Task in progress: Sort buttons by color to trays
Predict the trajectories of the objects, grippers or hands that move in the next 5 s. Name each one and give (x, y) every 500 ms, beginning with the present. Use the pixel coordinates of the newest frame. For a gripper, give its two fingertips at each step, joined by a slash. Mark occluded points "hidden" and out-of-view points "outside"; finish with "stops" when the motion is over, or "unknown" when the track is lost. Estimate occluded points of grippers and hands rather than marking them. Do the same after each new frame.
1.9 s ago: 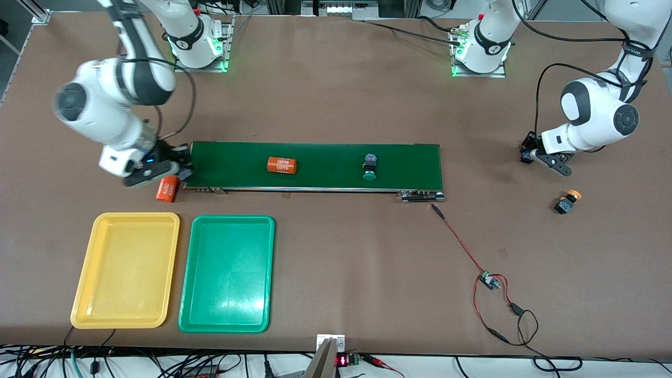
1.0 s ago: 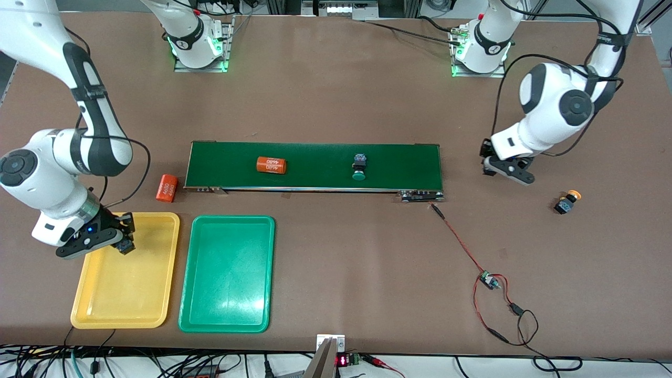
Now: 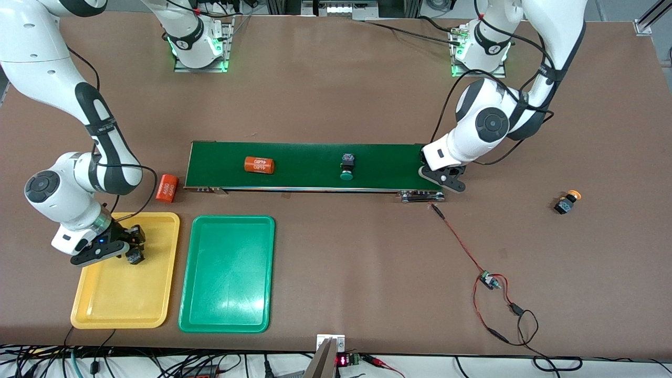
green-capped push button: (348, 167) (341, 167) (335, 166) (328, 166) (322, 166) (316, 166) (310, 166) (304, 166) (298, 166) (291, 166) (285, 166)
green-capped push button: (427, 168) (424, 168) (421, 168) (416, 168) (409, 168) (403, 168) (397, 168) (391, 168) (385, 168) (379, 167) (373, 167)
orange cylinder: (259, 165) (253, 165) (247, 165) (240, 165) (234, 165) (227, 165) (221, 165) (216, 165) (209, 165) (203, 165) (197, 166)
robot's left gripper: (425, 166)/(436, 171) (419, 167)/(430, 172) (416, 167)/(431, 175) (447, 179)/(475, 187) (522, 185)/(549, 189) (550, 184)/(573, 197) (562, 191)/(581, 213) (558, 194)/(575, 217) (558, 194)/(573, 217) (560, 200)/(571, 219) (568, 208)/(575, 218)
robot's right gripper: (121, 255)/(140, 248) (120, 251)/(144, 243) (125, 213)/(152, 209) (175, 173)/(202, 172) (193, 160)/(220, 158) (218, 151)/(247, 151) (243, 144)/(271, 146) (255, 150)/(281, 154) (245, 148)/(272, 153) (246, 152)/(274, 158) (252, 159)/(281, 162)

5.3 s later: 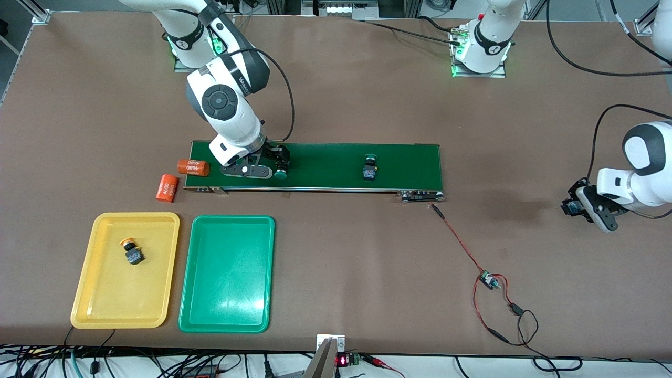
yellow-capped push button: (574, 204) hidden hidden hidden (428, 167) (420, 169) (413, 168) (410, 166) (405, 165) (400, 165) (393, 165)
green-capped push button: (281, 166) (275, 165) (268, 167) (261, 169) (248, 176) (212, 203) (213, 237) (209, 244) (211, 250) stops
green-capped push button: (370, 167) (362, 167) (356, 167) (350, 167) (343, 167) (337, 167) (331, 167) (324, 167) (318, 167) (311, 167) (305, 166)
orange cylinder: (167, 188) (167, 188) (159, 191) (151, 194) (144, 196) hidden hidden hidden hidden hidden hidden
orange cylinder: (193, 167) (185, 170) (176, 169) (166, 169) (159, 168) hidden hidden hidden hidden hidden (159, 168)
robot's left gripper: (566, 202)/(573, 214) (525, 190)/(536, 200) (467, 174)/(480, 181) (429, 166)/(441, 171) (423, 175)/(435, 179) (415, 177)/(426, 180) (408, 174)/(420, 176) (405, 171)/(416, 173) (398, 170)/(425, 174) (418, 177)/(448, 181) (489, 184)/(524, 189)
robot's right gripper: (252, 160)/(280, 162) (252, 160)/(280, 163) (251, 162)/(278, 165) (253, 170)/(264, 171) (245, 177)/(255, 179) (206, 212)/(217, 211) (208, 245)/(219, 242) (201, 254)/(210, 252) (198, 255)/(215, 251) (193, 251)/(219, 246) (180, 214)/(211, 213)

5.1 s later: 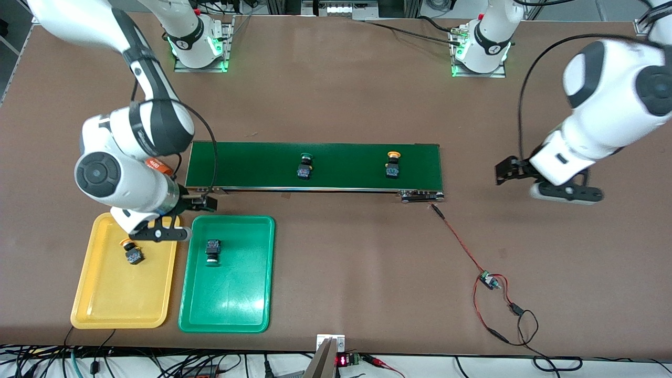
yellow-capped push button: (393, 165) (387, 165) (379, 165) (373, 165) (367, 164) (360, 164) (353, 164) (347, 164) (341, 164) (335, 164) (328, 164)
green-capped push button: (304, 166) (297, 166) (291, 166) (285, 166) (279, 166) (272, 166) (265, 166) (258, 166) (252, 166) (246, 165) (241, 165)
robot's left gripper: (496, 182)/(532, 187) (549, 165)/(588, 166) (557, 169)/(595, 169) (575, 163)/(617, 163) (575, 162)/(616, 162) (580, 163)/(622, 162) (583, 163)/(626, 161) stops
robot's right gripper: (180, 209)/(211, 209) (180, 173)/(211, 176) (188, 165)/(218, 167) (208, 147)/(237, 151) (219, 148)/(247, 154) (228, 154)/(254, 161) (227, 157)/(255, 161) (227, 157)/(255, 160) (226, 160)/(254, 163) (224, 164)/(252, 166) (218, 170)/(244, 172)

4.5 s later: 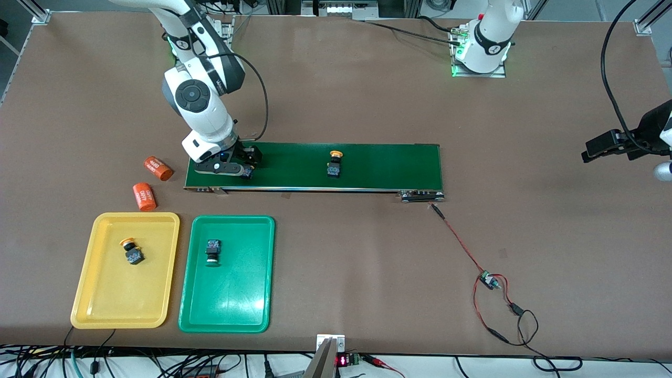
yellow-capped push button: (335, 164) (328, 164) (322, 164) (315, 163) (309, 163) (302, 163) (296, 163) (289, 163) (283, 163) (278, 163) (272, 163)
green-capped push button: (247, 165) (241, 165) (236, 165) (233, 165) (227, 169) (213, 183) (219, 215) (225, 247) (234, 255) (239, 260) (239, 260)
robot's left gripper: (584, 158)/(626, 156) (584, 158)/(626, 156) (584, 158)/(625, 156) (583, 158)/(625, 156) (570, 157)/(611, 157) (574, 154)/(615, 154) (580, 150)/(621, 150) (581, 154)/(623, 153) (580, 157)/(622, 157) stops
robot's right gripper: (224, 163)/(253, 165) (218, 170)/(244, 172) (218, 172)/(244, 173) (218, 176)/(237, 177) (218, 179)/(230, 180) (196, 193)/(210, 193) (201, 229)/(215, 227) (216, 265)/(229, 261) (224, 269)/(241, 263) (216, 264)/(244, 255) (182, 216)/(214, 211)

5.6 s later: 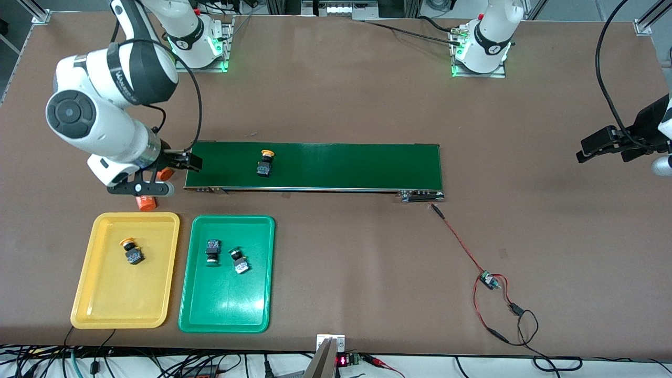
yellow-capped push button: (266, 163) (259, 163) (253, 163) (247, 163) (241, 163) (234, 163) (228, 162) (225, 162) (210, 171) (157, 191) (129, 224)
robot's right gripper: (161, 168)/(196, 169) (168, 160)/(200, 162) (185, 163)/(215, 166) (200, 164)/(229, 166) (207, 163)/(236, 164) (212, 162)/(240, 163) (216, 165)/(240, 166) (220, 169)/(233, 169) (203, 177)/(216, 177) (147, 201)/(162, 200) (121, 235)/(135, 231)

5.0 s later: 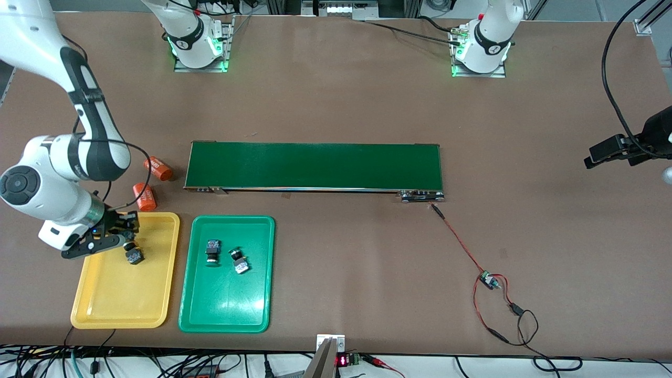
yellow-capped push button: (128, 224) (144, 239) (151, 241) (154, 245) stops
robot's right gripper: (121, 234)/(135, 230) (136, 251)/(149, 247) (140, 251)/(153, 248) (143, 252)/(165, 246) (129, 237)/(154, 232) (94, 186)/(125, 184) (60, 136)/(103, 135) (55, 124)/(98, 124) (59, 126)/(102, 127) (59, 127)/(101, 127) (74, 137)/(113, 137)

